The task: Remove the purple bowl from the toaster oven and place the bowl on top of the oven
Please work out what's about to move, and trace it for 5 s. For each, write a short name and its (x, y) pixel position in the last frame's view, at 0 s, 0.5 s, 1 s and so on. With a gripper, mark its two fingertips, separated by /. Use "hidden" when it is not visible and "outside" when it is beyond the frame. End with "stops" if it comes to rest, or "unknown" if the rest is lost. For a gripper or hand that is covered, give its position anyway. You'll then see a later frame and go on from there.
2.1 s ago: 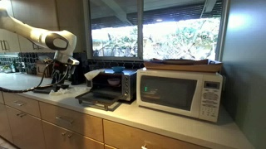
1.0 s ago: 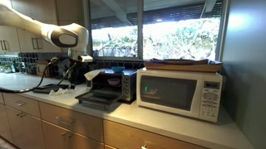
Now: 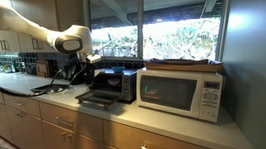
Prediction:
gripper: (91, 89)/(93, 82) (95, 88)/(97, 80) (103, 89)/(104, 79) (103, 88)/(103, 78) (103, 88)/(104, 78) (106, 88)/(107, 79) (108, 89)/(109, 80) (110, 88)/(110, 81) (109, 86)/(109, 84) (106, 84)/(106, 84) (102, 82)/(102, 81)

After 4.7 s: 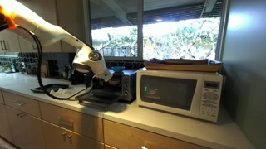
gripper: (104, 83)/(104, 83) (101, 83)/(101, 81) (99, 85)/(100, 80) (99, 85)/(100, 80) (102, 85)/(103, 79) (104, 88)/(105, 78) (105, 88)/(106, 78) (105, 88)/(106, 78) (105, 88)/(106, 78) (103, 91)/(106, 82) (103, 87)/(105, 77)

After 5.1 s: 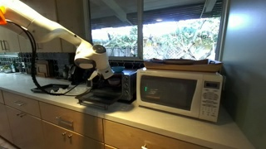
purple bowl: (114, 82) (114, 82) (114, 82) (114, 82) hidden hidden hidden (98, 83) (97, 80) (95, 77) (93, 74)
gripper: (103, 87)/(105, 77) (105, 88)/(108, 79) (106, 89)/(109, 80) (107, 89)/(110, 80) (108, 89)/(111, 82) (109, 87)/(110, 85) (109, 85)/(109, 85) (99, 88)/(99, 87) (93, 83)/(93, 83) (91, 79)/(92, 79) (91, 79)/(92, 79)

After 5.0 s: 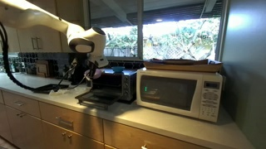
purple bowl: (93, 74) (96, 69) (98, 64) (101, 60) (104, 59) (104, 61) (105, 63) (106, 65) (107, 66) (107, 68) (107, 68)
gripper: (91, 79)/(92, 79) (91, 79)/(92, 79) (95, 75)/(95, 75) (101, 65)/(101, 65) (103, 64)/(103, 64) (101, 65)/(101, 64) (103, 68)/(103, 68) (104, 69)/(104, 68) (105, 70)/(105, 69) (105, 71)/(106, 71) (105, 69)/(106, 66)

